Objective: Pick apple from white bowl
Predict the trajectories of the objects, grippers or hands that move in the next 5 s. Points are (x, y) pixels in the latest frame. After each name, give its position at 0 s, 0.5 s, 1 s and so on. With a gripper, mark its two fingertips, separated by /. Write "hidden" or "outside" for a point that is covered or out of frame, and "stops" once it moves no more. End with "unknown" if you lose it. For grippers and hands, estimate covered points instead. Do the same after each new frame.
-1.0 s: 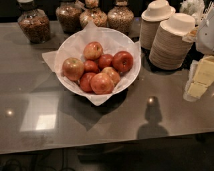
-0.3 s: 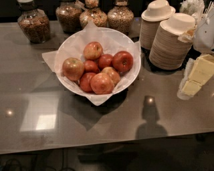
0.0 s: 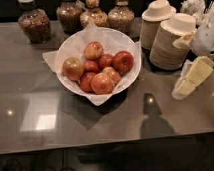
robot gripper: (174, 44)/(176, 96) (165, 47)/(169, 95) (157, 48)/(162, 96) (144, 47)/(150, 98) (130, 42)/(136, 98) (127, 41)/(131, 96) (120, 48)/(121, 92) (116, 52)/(117, 91) (111, 55)/(112, 90) (107, 58)/(109, 90) (104, 61)/(107, 90)

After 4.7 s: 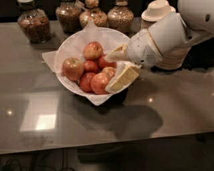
pinkish-red apple: (102, 83) (102, 83) (102, 83) (102, 83) (102, 83) (102, 83) (101, 83) (104, 80) (106, 77) (109, 70) (114, 55)
robot gripper: (105, 58)/(108, 90) (103, 62)/(106, 91) (101, 66)/(104, 92) (99, 70)/(102, 94) (97, 72)/(100, 95) (96, 74)/(100, 97) (95, 75)/(100, 97) (98, 72)/(102, 94) (100, 69)/(104, 91) (105, 61)/(107, 85) (112, 43)/(112, 71)

